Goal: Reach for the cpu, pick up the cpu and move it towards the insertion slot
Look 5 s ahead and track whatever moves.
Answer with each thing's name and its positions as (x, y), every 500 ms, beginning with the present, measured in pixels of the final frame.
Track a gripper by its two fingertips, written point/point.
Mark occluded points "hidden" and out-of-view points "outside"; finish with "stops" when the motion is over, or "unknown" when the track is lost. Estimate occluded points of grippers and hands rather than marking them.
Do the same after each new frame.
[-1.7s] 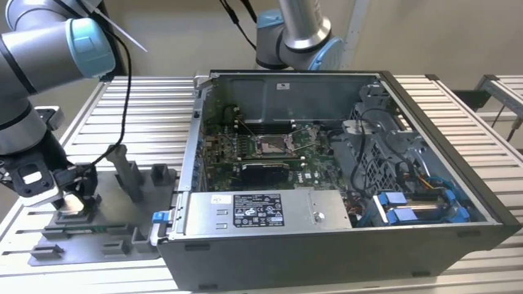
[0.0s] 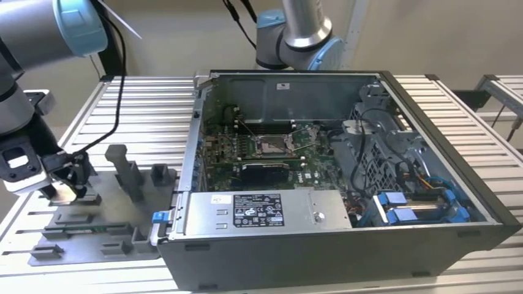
square silver CPU: (63, 195) (61, 193) (59, 191) (56, 189) (55, 185) (52, 182) (50, 179) (48, 176) (45, 174) (43, 171) (41, 169)
black two-finger gripper: (50, 195)/(80, 194) (48, 193)/(78, 192) (46, 191)/(77, 190) (43, 188)/(75, 187) (41, 184)/(73, 183) (39, 181)/(72, 179) (36, 178)/(69, 176) (33, 175)/(68, 174) (31, 173)/(66, 171) (28, 170)/(64, 169) (26, 167)/(62, 166)

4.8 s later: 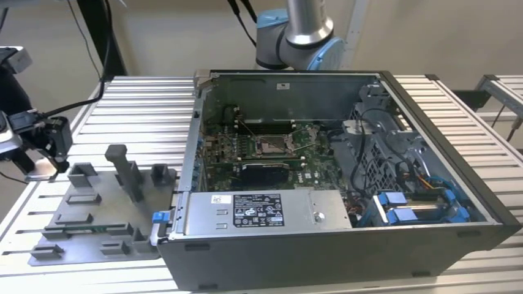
square silver CPU: (42, 170) (39, 167) (36, 164) (33, 162) (30, 157) (24, 150) (19, 142) (14, 135) (8, 127) stops
black two-finger gripper: (27, 168)/(63, 167) (24, 166)/(61, 164) (22, 163)/(58, 162) (19, 160)/(56, 159) (16, 155)/(53, 154) (12, 148)/(48, 147) (8, 141)/(43, 139) (4, 133)/(38, 132) (0, 126)/(33, 125) stops

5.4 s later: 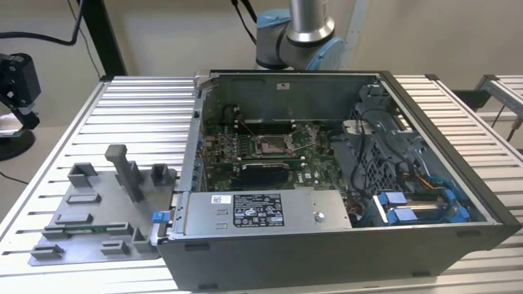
square silver CPU: (8, 125) (9, 125) (14, 125) (26, 125) (39, 124) (54, 124) (69, 123) (84, 123) (98, 123) (111, 122) (123, 122)
black two-finger gripper: (0, 123)/(32, 123) (0, 123)/(33, 123) (1, 123)/(39, 123) (9, 123)/(50, 123) (23, 123)/(64, 123) (38, 123)/(78, 123) (53, 123)/(92, 122) (68, 123)/(105, 122) (82, 123)/(119, 122) (94, 123)/(131, 122) (107, 123)/(144, 122)

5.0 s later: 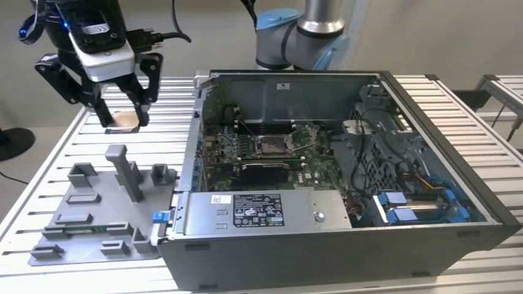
square silver CPU: (123, 122) (139, 121) (150, 121) (157, 121) (163, 120) (170, 120) (176, 120) (182, 120) (187, 120) (191, 119) (196, 119)
black two-finger gripper: (107, 123)/(144, 122) (122, 122)/(158, 121) (133, 122)/(169, 121) (140, 121)/(176, 121) (146, 121)/(182, 121) (153, 121)/(189, 121) (159, 121)/(195, 121) (164, 121)/(200, 121) (169, 121)/(205, 120) (173, 121)/(209, 120) (178, 121)/(214, 120)

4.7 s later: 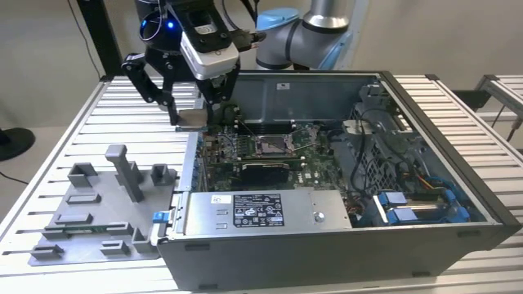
square silver CPU: (192, 119) (198, 119) (205, 119) (213, 119) (224, 119) (235, 119) (247, 119) (259, 118) (272, 118) (282, 118) (290, 118)
black two-finger gripper: (175, 121)/(211, 120) (181, 121)/(216, 120) (187, 121)/(222, 120) (195, 121)/(230, 120) (206, 121)/(242, 120) (218, 120)/(253, 120) (229, 120)/(264, 120) (242, 120)/(277, 120) (255, 120)/(290, 119) (265, 119)/(299, 119) (272, 119)/(306, 119)

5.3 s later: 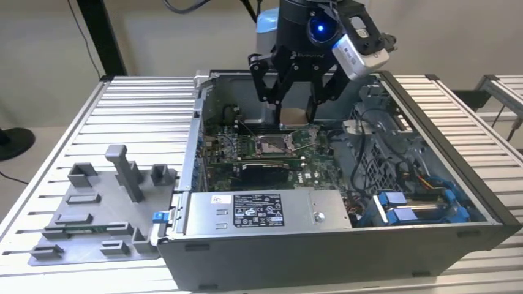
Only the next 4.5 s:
square silver CPU: (294, 118) (297, 118) (297, 117) (297, 116) (295, 112) (294, 107) (293, 102) (291, 97) (289, 92) (287, 87)
black two-finger gripper: (277, 119)/(311, 119) (279, 119)/(313, 119) (280, 119)/(314, 118) (280, 118)/(313, 117) (279, 113)/(312, 113) (277, 109)/(309, 108) (276, 104)/(307, 103) (275, 99)/(305, 98) (274, 93)/(303, 92) (272, 88)/(301, 87)

